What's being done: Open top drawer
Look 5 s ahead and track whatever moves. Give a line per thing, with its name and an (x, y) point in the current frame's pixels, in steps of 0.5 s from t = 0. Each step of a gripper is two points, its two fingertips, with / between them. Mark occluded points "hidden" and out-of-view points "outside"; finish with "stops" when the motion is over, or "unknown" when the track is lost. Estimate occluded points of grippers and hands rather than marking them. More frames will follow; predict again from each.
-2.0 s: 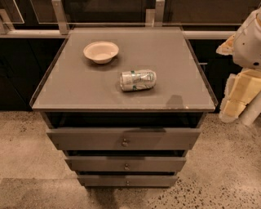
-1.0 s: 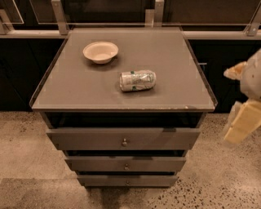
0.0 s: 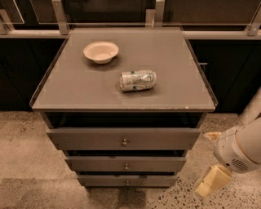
robot gripper with yellow fingers: (204, 135)/(197, 196) (201, 136)/(191, 191) (189, 135)/(175, 184) (177, 125)/(163, 168) (179, 125)/(164, 167) (178, 123)/(162, 165) (176, 121)/(160, 162) (177, 121)/(160, 162) (177, 122)/(161, 163) (178, 124)/(162, 165) (179, 125)/(163, 166)

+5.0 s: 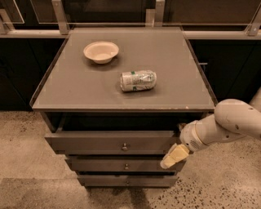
gray top drawer: (124, 125) (124, 127) (124, 131) (124, 131) (124, 131) (124, 131) (124, 132) (124, 134) (124, 137) (124, 140) (124, 144)
robot gripper with yellow fingers: (179, 125)/(163, 166) (179, 127)/(164, 167) (180, 131)/(169, 171) (177, 129)/(166, 168) (174, 126)/(164, 164) (172, 126)/(162, 164) (174, 130)/(162, 168) (176, 132)/(164, 171) (181, 137)/(168, 176) (185, 142)/(171, 181) (187, 147)/(173, 186)

